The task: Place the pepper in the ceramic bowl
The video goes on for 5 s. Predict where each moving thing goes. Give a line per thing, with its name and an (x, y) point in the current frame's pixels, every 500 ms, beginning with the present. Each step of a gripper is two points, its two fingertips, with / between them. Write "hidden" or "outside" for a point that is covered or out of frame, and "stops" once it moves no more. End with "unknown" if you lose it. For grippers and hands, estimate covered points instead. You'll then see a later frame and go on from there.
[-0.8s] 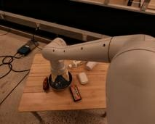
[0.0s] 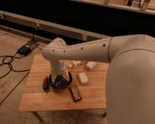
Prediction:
dark red pepper: (46, 84) (46, 84) (46, 84) (46, 84) (46, 84) (46, 84) (46, 84) (46, 84) (46, 84) (45, 84) (43, 83)
robot's right gripper: (55, 82)/(70, 80) (55, 82)/(70, 80) (55, 82)/(70, 80) (54, 82)/(69, 80) (42, 90)/(56, 85) (34, 95)/(49, 89) (35, 93)/(48, 87) (37, 94)/(50, 88) (38, 92)/(51, 87) (39, 90)/(50, 86) (44, 88)/(45, 88)

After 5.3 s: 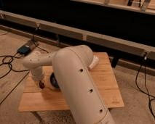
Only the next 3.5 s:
dark red pepper: (41, 82) (43, 77) (50, 73) (57, 74) (60, 76) (60, 77) (60, 79) (60, 79)
robot's right gripper: (42, 87)/(43, 86) (43, 81)/(44, 81) (51, 76)/(52, 76) (55, 78)/(60, 77) (54, 79)/(68, 77) stops

